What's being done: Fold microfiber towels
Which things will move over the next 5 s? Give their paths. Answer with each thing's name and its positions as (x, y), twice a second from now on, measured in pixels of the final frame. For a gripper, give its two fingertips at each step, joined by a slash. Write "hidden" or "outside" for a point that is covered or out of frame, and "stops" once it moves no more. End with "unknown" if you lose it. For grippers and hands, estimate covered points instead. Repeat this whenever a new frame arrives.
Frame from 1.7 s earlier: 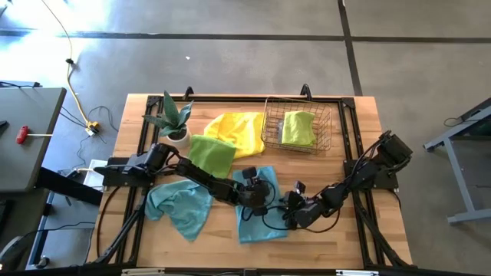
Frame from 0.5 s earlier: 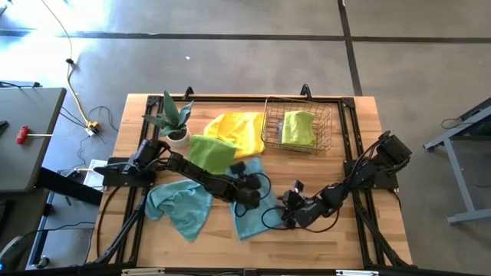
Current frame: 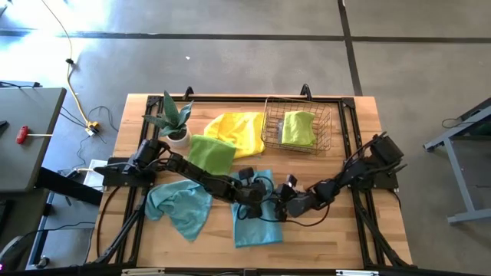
robot's left gripper: (262, 191)/(262, 191) (261, 187)/(262, 191) (261, 188)/(261, 188) (248, 184)/(248, 184) (233, 176)/(234, 176) (232, 176)/(234, 181) (225, 183)/(226, 190) (240, 229)/(239, 237) (235, 243)/(231, 252) (239, 239)/(234, 245) (242, 237)/(237, 242)
robot's right gripper: (268, 199)/(270, 193) (268, 200)/(270, 194) (269, 199)/(271, 194) (270, 199)/(272, 193) (270, 199)/(273, 194) (271, 200)/(273, 194) (274, 213)/(274, 207) (279, 240)/(277, 232) (284, 250)/(281, 238) (286, 247)/(281, 238) (282, 240)/(278, 232)

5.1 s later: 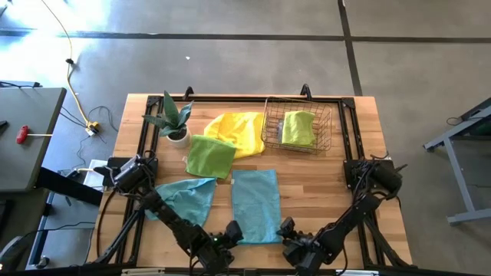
blue microfiber towel: (256, 207) (258, 210) (258, 212) (257, 204) (256, 198) (253, 189) (252, 182) (255, 181) (255, 180) (253, 181) (253, 183)
robot's left gripper: (243, 237)/(238, 243) (241, 239)/(240, 240) (242, 248)/(241, 248) (243, 231)/(243, 231) (242, 229)/(242, 229) (242, 209)/(242, 209) (239, 188)/(239, 188) (236, 181)/(236, 181) (235, 174)/(235, 178) (230, 169)/(230, 175) (231, 192)/(231, 197)
robot's right gripper: (280, 240)/(276, 231) (277, 234)/(276, 231) (282, 246)/(282, 246) (282, 230)/(282, 230) (280, 227)/(280, 227) (279, 207)/(279, 207) (273, 178)/(273, 178) (271, 176)/(271, 173) (273, 172)/(275, 165) (264, 182)/(266, 175) (259, 192)/(260, 185)

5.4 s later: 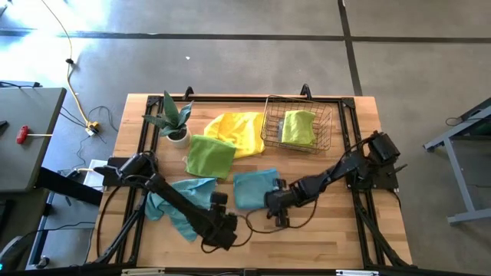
blue microfiber towel: (257, 189) (263, 194) (267, 199) (266, 202) (264, 206) (263, 207) (262, 207) (262, 207) (262, 207) (262, 207) (265, 214)
robot's left gripper: (222, 212)/(220, 217) (228, 213)/(227, 219) (255, 201)/(254, 207) (249, 220)/(249, 225) (249, 209)/(248, 215) (251, 200)/(251, 205) (251, 188)/(252, 194) (250, 189)/(252, 196) (247, 187)/(253, 194) (249, 194)/(256, 201) (251, 207)/(258, 213)
robot's right gripper: (270, 211)/(270, 204) (279, 215)/(281, 208) (277, 204)/(282, 200) (277, 192)/(281, 187) (278, 196)/(282, 190) (283, 194)/(286, 188) (283, 193)/(286, 187) (287, 204)/(289, 197) stops

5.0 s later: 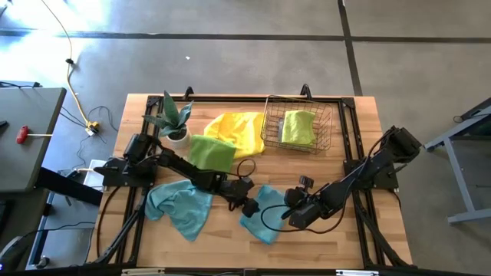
blue microfiber towel: (265, 214) (265, 214) (265, 214) (265, 216) (261, 230) (256, 208) (255, 188) (256, 181) stops
robot's left gripper: (251, 207)/(258, 213) (253, 205)/(259, 211) (255, 204)/(258, 207) (256, 209)/(256, 209) (253, 223)/(253, 223) (248, 199)/(248, 199) (251, 181)/(251, 181) (253, 174)/(253, 174) (260, 177)/(260, 177) stops
robot's right gripper: (287, 204)/(289, 197) (287, 204)/(289, 197) (287, 204)/(289, 197) (286, 202)/(288, 195) (276, 206)/(278, 199) (268, 190)/(271, 183) (270, 180)/(270, 172) (266, 178)/(266, 169) (261, 188)/(261, 175) (262, 183)/(264, 171) (267, 177)/(269, 171)

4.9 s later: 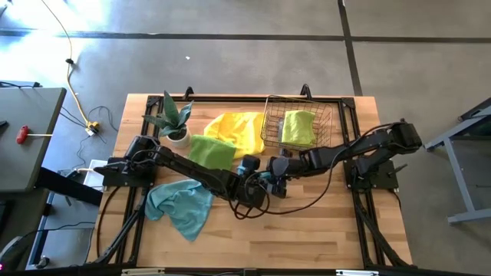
blue microfiber towel: (257, 178) (257, 178) (265, 166) (282, 149) (290, 127) stops
robot's left gripper: (260, 175)/(260, 175) (261, 174)/(261, 175) (267, 159)/(267, 161) (267, 135)/(267, 137) (265, 146)/(265, 148) (262, 149)/(263, 151) (260, 149)/(261, 151) (257, 150)/(257, 152) (249, 151)/(250, 153) stops
robot's right gripper: (267, 179)/(269, 172) (268, 175)/(268, 175) (277, 165)/(277, 165) (294, 138)/(294, 138) (295, 114)/(295, 114) (297, 115)/(297, 115) (299, 115)/(301, 114) (295, 112)/(299, 105) (303, 130)/(304, 124) (298, 136)/(298, 131) (297, 139)/(297, 133)

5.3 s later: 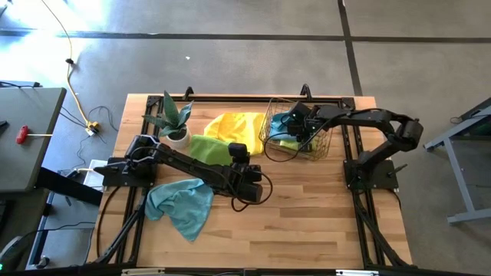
blue microfiber towel: (291, 127) (291, 127) (291, 127) (290, 127) (290, 127) (289, 126) (292, 131) (294, 136) stops
robot's left gripper: (249, 153)/(249, 155) (249, 153)/(249, 155) (248, 152)/(248, 154) (248, 152)/(248, 154) (248, 154)/(248, 156) (247, 154)/(247, 156) (247, 154)/(247, 157) (246, 157)/(246, 160) (243, 163)/(244, 165) (222, 168)/(223, 171) (215, 177)/(216, 180)
robot's right gripper: (297, 139)/(297, 133) (297, 137)/(297, 137) (300, 139)/(300, 139) (308, 144)/(309, 136) (303, 139)/(303, 130) (305, 134)/(305, 134) (305, 147)/(305, 147) (304, 150)/(305, 145) (293, 133)/(293, 128) (290, 137)/(291, 134) (292, 125)/(293, 121)

